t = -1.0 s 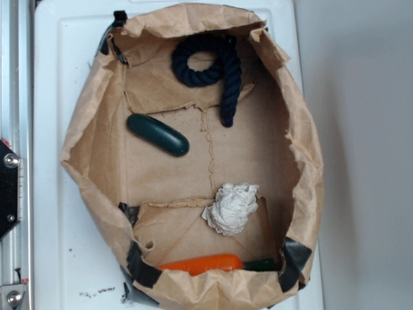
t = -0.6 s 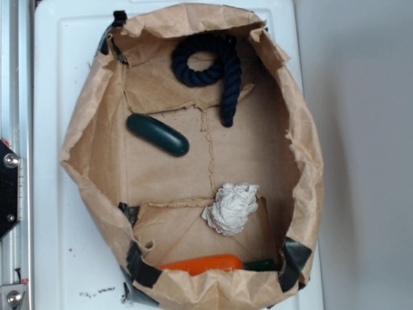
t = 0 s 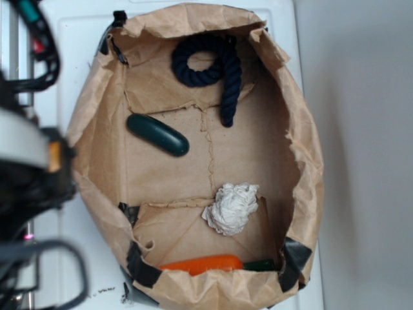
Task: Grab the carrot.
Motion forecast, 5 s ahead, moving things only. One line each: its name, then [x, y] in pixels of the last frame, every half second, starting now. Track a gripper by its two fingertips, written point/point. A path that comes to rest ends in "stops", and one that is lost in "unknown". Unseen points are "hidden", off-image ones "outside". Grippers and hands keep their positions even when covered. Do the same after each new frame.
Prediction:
orange toy carrot: [214, 265] [214, 265] [214, 265] [213, 266] [212, 268] [213, 269] [215, 274] [213, 263] [214, 265] [218, 268] [221, 267]
black robot gripper: [31, 132]/[27, 208] [149, 132]/[144, 214] [212, 139]/[206, 218] [211, 190]/[203, 267] [206, 210]/[199, 286] [207, 215]/[200, 287] [213, 239]/[208, 293] [215, 240]/[210, 283] [213, 243]/[208, 287] [219, 245]/[215, 291] [226, 247]/[223, 289]

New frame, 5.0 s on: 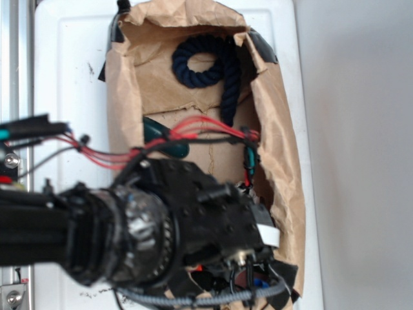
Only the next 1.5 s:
orange toy carrot: [221, 267] hidden hidden [204, 204]
black robot gripper: [226, 247]/[223, 289] [236, 244]/[234, 279] [223, 228]/[224, 261] [215, 195]/[220, 226]

